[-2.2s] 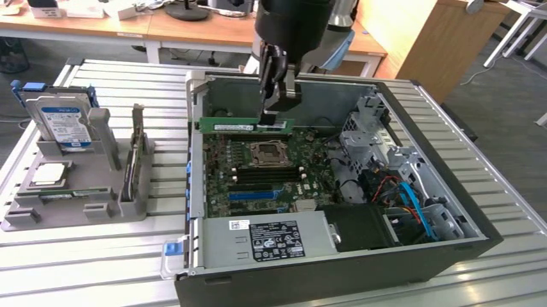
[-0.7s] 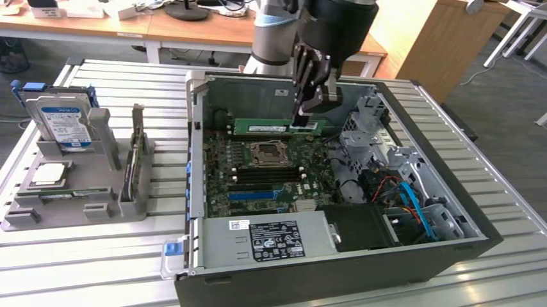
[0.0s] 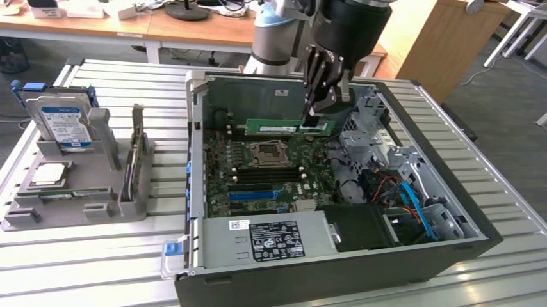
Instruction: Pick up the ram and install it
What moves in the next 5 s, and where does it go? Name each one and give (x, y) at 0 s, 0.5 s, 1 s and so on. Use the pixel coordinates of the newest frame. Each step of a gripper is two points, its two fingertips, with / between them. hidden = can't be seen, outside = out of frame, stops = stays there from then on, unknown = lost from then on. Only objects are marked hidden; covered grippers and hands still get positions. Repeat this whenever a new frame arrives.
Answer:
green RAM stick: (290, 128) (289, 126) (288, 123) (287, 119) (285, 115) (284, 112) (284, 112) (283, 111) (282, 116) (281, 121) (279, 125)
black robot gripper: (310, 126)/(310, 122) (310, 125)/(309, 120) (309, 122)/(308, 118) (307, 118)/(306, 114) (305, 114)/(304, 110) (303, 111)/(303, 107) (302, 111)/(302, 106) (301, 110)/(301, 106) (300, 115)/(300, 111) (298, 119)/(298, 116) (297, 124)/(297, 120)

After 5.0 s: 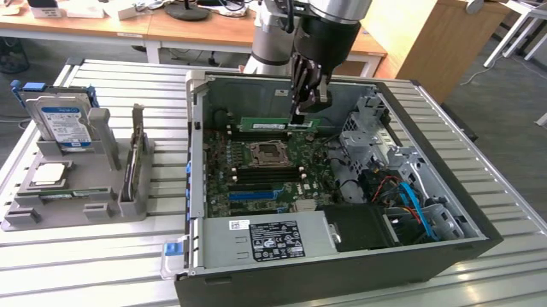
green RAM stick: (279, 125) (278, 129) (277, 132) (277, 134) (278, 135) (282, 135) (283, 136) (283, 137) (283, 138) stops
black robot gripper: (297, 124)/(297, 120) (296, 128)/(296, 124) (295, 131)/(295, 127) (294, 133)/(294, 129) (295, 133)/(295, 130) (299, 134)/(299, 130) (300, 134)/(300, 130) (300, 135)/(300, 132) (299, 137)/(299, 134) stops

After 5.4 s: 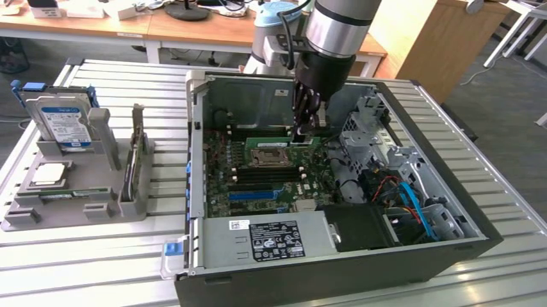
green RAM stick: (282, 143) (282, 143) (282, 144) (281, 146) (279, 148) (279, 151) stops
black robot gripper: (298, 142)/(298, 139) (298, 142)/(298, 139) (298, 143)/(298, 139) (297, 145)/(297, 142) (297, 148)/(297, 144) (296, 150)/(296, 146) stops

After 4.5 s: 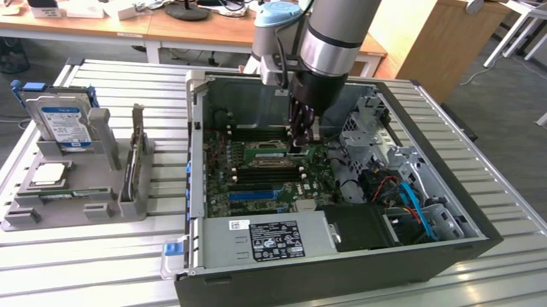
green RAM stick: (279, 154) (279, 153) (279, 152) (281, 147) (282, 144) (282, 143) (283, 142) (283, 142) (283, 143) (281, 146) (279, 150)
black robot gripper: (294, 153)/(294, 150) (294, 152)/(294, 149) (295, 151)/(295, 147) (297, 146)/(297, 142) (298, 143)/(298, 140) (299, 142)/(299, 139) (299, 142)/(299, 138) (299, 142)/(299, 138) (299, 142)/(299, 139) (297, 146)/(297, 142) (296, 149)/(296, 145)

